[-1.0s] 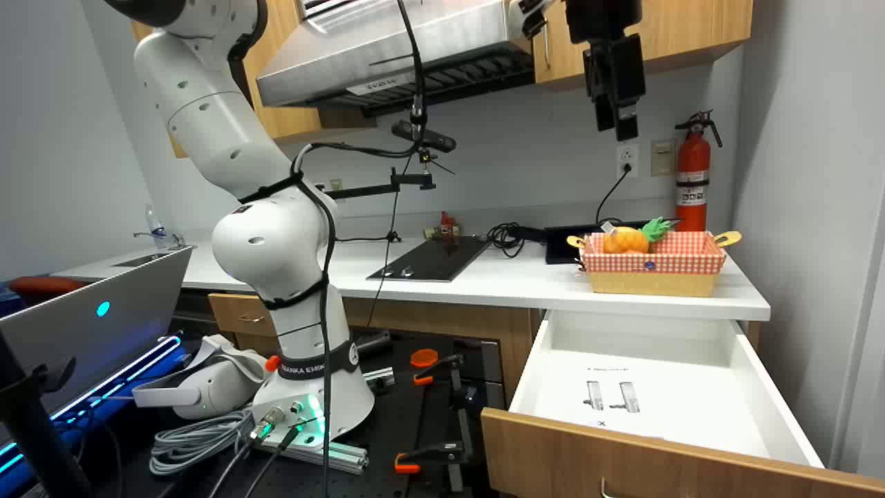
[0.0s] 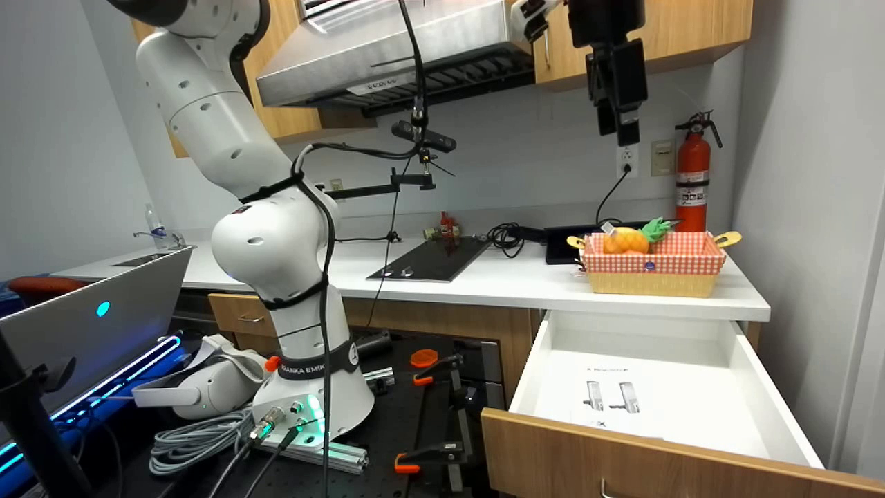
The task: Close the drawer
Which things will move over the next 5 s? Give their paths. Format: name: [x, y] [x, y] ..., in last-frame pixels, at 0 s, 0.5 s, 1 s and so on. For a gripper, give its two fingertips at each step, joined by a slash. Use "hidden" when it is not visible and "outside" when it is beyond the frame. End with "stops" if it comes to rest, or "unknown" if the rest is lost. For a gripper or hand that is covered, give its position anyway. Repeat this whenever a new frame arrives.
wooden drawer with white interior: [658, 412] [658, 412] [658, 412] [658, 412] [658, 412] [658, 412] [658, 412] [658, 410] [656, 401] [653, 386] [649, 372]
gripper: [631, 143]/[611, 134] [668, 180]/[647, 168] [738, 275]/[706, 249] [774, 426]/[734, 372] outside/[730, 476] outside outside [683, 496]/[683, 495] [669, 457]/[668, 456] [639, 408]/[639, 408] [619, 375]/[619, 375]

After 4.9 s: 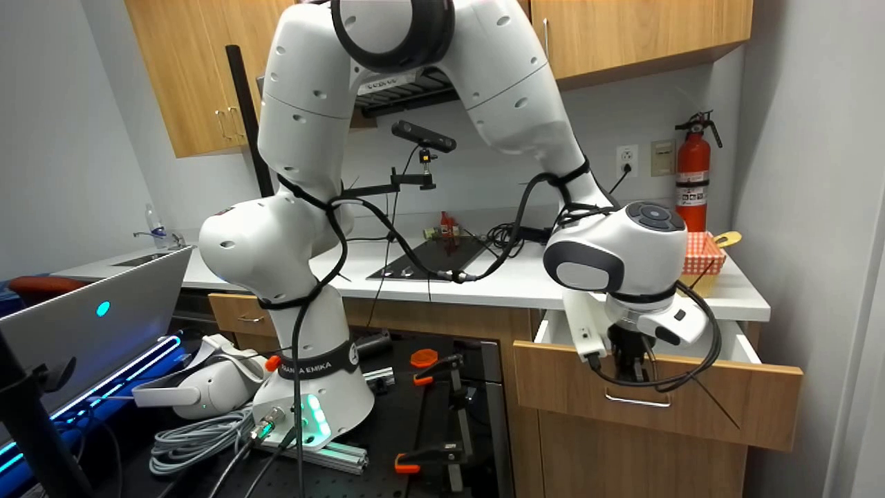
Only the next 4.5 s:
wooden drawer with white interior: [650, 375] [648, 364] [647, 358] stops
gripper: [622, 382]/[621, 381] [616, 364]/[616, 364] [616, 354]/[616, 354] [608, 347]/[608, 347] [624, 371]/[624, 371] [659, 355]/[659, 355] [634, 296]/[633, 295] [604, 269]/[602, 268] [604, 273]/[584, 252] [608, 266]/[575, 235]

